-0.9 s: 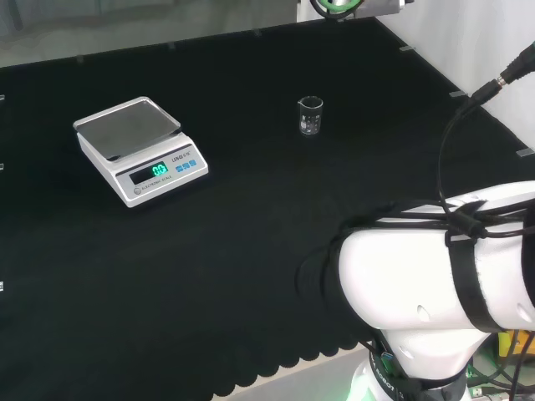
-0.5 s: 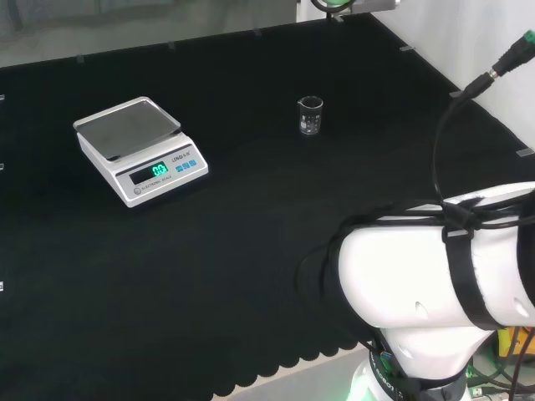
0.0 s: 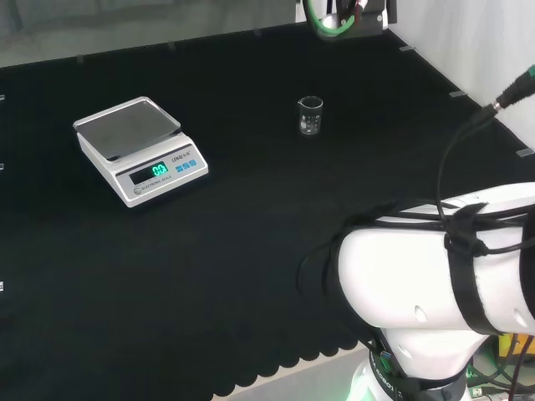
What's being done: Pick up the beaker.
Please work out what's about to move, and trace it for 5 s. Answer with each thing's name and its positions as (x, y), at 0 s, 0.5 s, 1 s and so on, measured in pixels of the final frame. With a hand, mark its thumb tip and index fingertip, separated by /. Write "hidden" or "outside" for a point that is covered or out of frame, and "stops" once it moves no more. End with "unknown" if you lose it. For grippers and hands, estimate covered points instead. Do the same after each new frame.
white robot hand: outside (253, 2)/(299, 0) (266, 28)/(302, 5) (273, 47)/(301, 21) (275, 63)/(304, 39) (276, 79)/(307, 57) (277, 95)/(310, 75) (284, 106)/(319, 85) (283, 111)/(317, 92) (290, 118)/(316, 100) (290, 108)/(315, 90)

